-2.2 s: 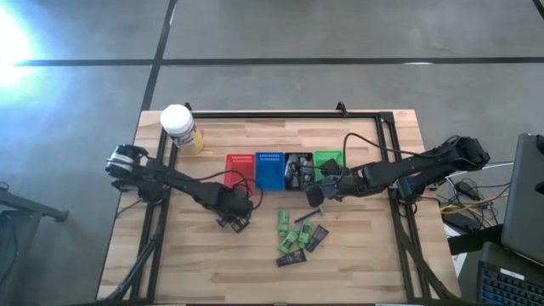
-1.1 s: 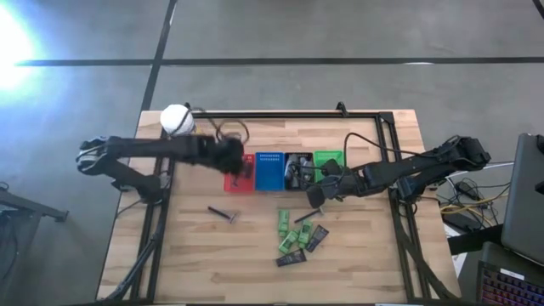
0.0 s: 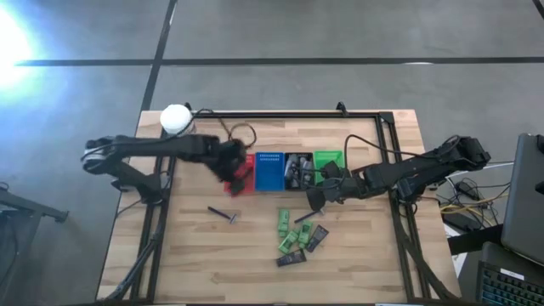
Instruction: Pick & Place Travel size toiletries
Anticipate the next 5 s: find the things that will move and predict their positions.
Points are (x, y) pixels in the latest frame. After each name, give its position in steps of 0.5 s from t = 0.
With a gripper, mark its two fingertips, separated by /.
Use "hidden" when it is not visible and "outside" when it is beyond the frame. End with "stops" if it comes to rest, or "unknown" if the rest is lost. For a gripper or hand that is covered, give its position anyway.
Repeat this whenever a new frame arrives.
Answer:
black disposable razor: (223, 214) hidden hidden hidden (246, 182) (242, 180) (237, 178) hidden hidden hidden (235, 177)
robot's left gripper: (237, 182)/(242, 190) (229, 207)/(222, 218) (224, 212)/(219, 220) (224, 218)/(224, 219) (245, 194)/(246, 194) (239, 173)/(240, 173) (236, 173)/(242, 174) (258, 196)/(261, 202) (261, 206)/(264, 213) stops
robot's right gripper: (308, 191)/(317, 185) (307, 191)/(317, 185) (308, 191)/(317, 186) (307, 191)/(318, 185) (308, 190)/(317, 184) (307, 191)/(317, 184) (307, 194)/(318, 186) (324, 214)/(328, 200) (318, 224)/(314, 211) (314, 219)/(311, 209) (314, 220)/(313, 217)

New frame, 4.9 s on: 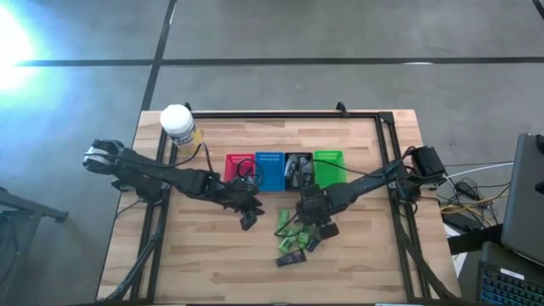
black disposable razor: (308, 215) (307, 215) (295, 209) (282, 207) (280, 206) stops
robot's left gripper: (263, 205)/(265, 212) (264, 205)/(267, 212) (271, 203)/(272, 213) (282, 197)/(282, 214) (279, 200)/(279, 217) stops
robot's right gripper: (315, 221)/(312, 215) (314, 218)/(314, 217) (307, 215)/(307, 214) (296, 216)/(296, 214) (294, 215)/(294, 214) stops

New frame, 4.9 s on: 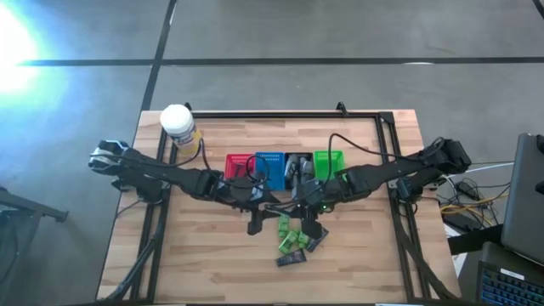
black disposable razor: (278, 206) (278, 206) (274, 198) (233, 176) (236, 173) (238, 171) (240, 169) stops
robot's left gripper: (281, 203)/(281, 214) (280, 210)/(280, 212) (270, 197)/(270, 198) (234, 174)/(234, 176) (228, 169)/(229, 170) (233, 171)/(234, 172) (233, 179)/(240, 183) (255, 211)/(256, 222) (257, 219)/(257, 230) (249, 226)/(249, 237) (241, 223)/(240, 234)
robot's right gripper: (292, 216)/(292, 215) (292, 216)/(292, 215) (294, 220)/(294, 209) (310, 196)/(316, 178) (314, 193)/(322, 178) (316, 193)/(325, 180) (315, 195)/(326, 180) (326, 218)/(328, 201) (329, 246)/(323, 229) (322, 249)/(315, 233) (319, 250)/(314, 238)

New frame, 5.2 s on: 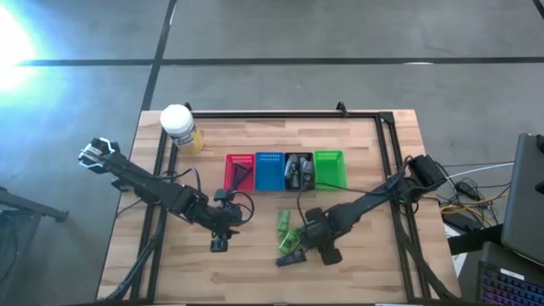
dark grey tube: (292, 258) (292, 258) (292, 258) (292, 258) (292, 258) (292, 258) hidden hidden hidden hidden (337, 178)
robot's left gripper: (241, 222)/(240, 233) (243, 219)/(242, 230) (247, 203)/(248, 213) (241, 195)/(241, 204) (235, 195)/(234, 205) (236, 195)/(234, 204) (234, 195)/(233, 205) (233, 196)/(232, 205) (233, 197)/(231, 207) (238, 194)/(237, 204) (248, 186)/(247, 196)
robot's right gripper: (318, 248)/(315, 240) (320, 231)/(320, 228) (336, 169)/(339, 168) (328, 169)/(333, 168) (310, 186)/(317, 178) (295, 255)/(294, 240) (285, 272)/(282, 257) (289, 272)/(285, 258) (294, 267)/(292, 260) (318, 222)/(320, 219) (330, 161)/(333, 161)

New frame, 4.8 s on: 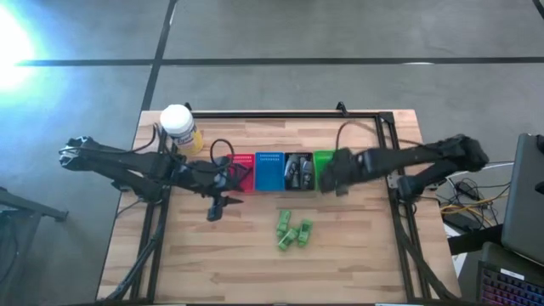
dark grey tube: (340, 183) (331, 171) hidden (327, 169) stops
robot's left gripper: (245, 191)/(243, 201) (247, 161)/(250, 171) (248, 166)/(250, 176) (245, 170)/(247, 180) (242, 174)/(243, 184) (240, 174)/(241, 185) (240, 174)/(242, 184) (240, 174)/(242, 184) (244, 171)/(247, 181) (244, 167)/(248, 176) (244, 167)/(248, 176)
robot's right gripper: (334, 179)/(337, 178) (330, 159)/(335, 158) (321, 179)/(330, 173) (312, 215)/(324, 212) (298, 223)/(315, 221) (299, 225)/(316, 225) (300, 225)/(315, 226) (303, 223)/(318, 220) (319, 226)/(313, 208) (316, 230)/(305, 219) (309, 238)/(299, 226)

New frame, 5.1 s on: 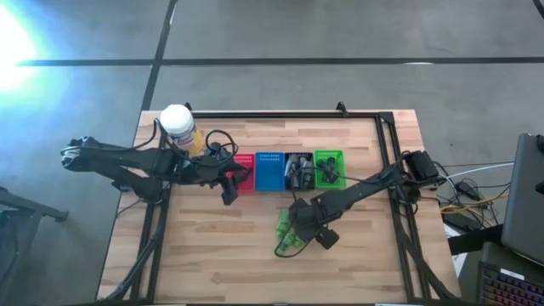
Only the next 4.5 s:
green tube: (302, 234) (300, 232) (296, 219) (292, 204) (292, 205) (292, 207) (286, 203) (275, 192) (270, 185) (266, 178)
robot's left gripper: (244, 167)/(248, 176) (244, 168)/(248, 176) (249, 185)/(249, 196) (274, 192)/(272, 202) (283, 196)/(278, 209) (291, 200)/(286, 212) (291, 202)/(288, 208) (272, 187)/(270, 193) (260, 173)/(262, 179) (265, 171)/(262, 177)
robot's right gripper: (312, 238)/(301, 227) (311, 237)/(305, 228) (311, 231)/(310, 223) (298, 212)/(299, 205) (298, 212)/(299, 206) (296, 213)/(297, 206) (296, 214)/(297, 208) (299, 211)/(301, 199) (309, 171)/(319, 160) (309, 172)/(319, 161)

